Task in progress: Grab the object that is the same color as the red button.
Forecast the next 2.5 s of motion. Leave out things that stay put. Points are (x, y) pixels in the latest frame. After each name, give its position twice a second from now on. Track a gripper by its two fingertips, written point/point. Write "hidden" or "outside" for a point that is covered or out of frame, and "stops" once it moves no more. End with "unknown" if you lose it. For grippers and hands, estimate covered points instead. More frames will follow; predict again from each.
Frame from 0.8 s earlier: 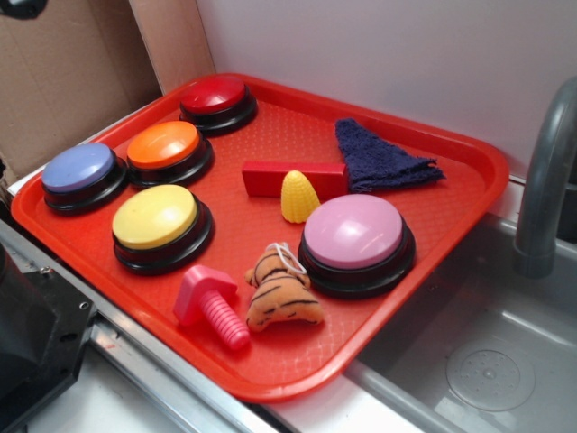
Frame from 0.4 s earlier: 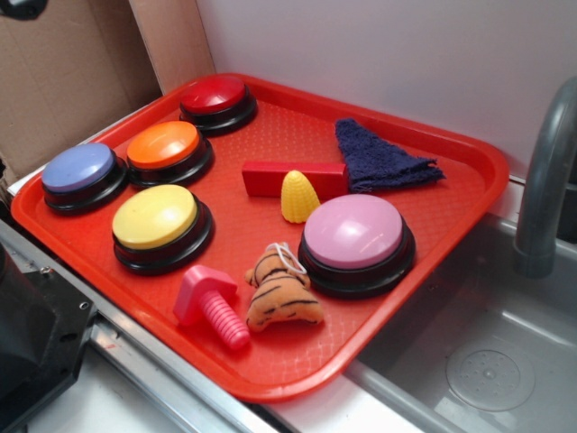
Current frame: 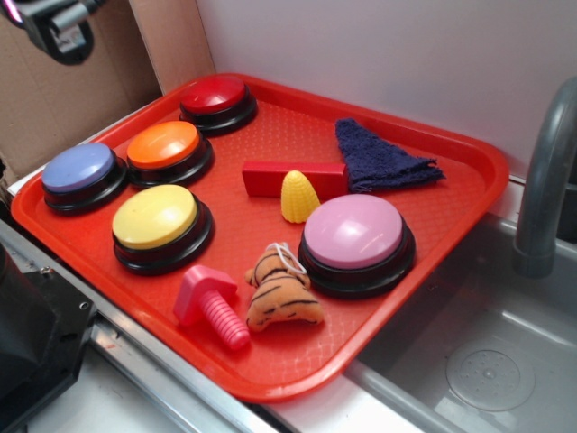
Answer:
red rectangular block: (295, 180) (295, 180) (295, 180) (296, 179) (303, 176) (299, 168)
robot's right gripper: (42, 30)/(79, 55) (133, 58)/(157, 99) (222, 102)/(232, 147) (270, 147)/(271, 192) (279, 165)/(279, 195) (270, 158)/(270, 180)

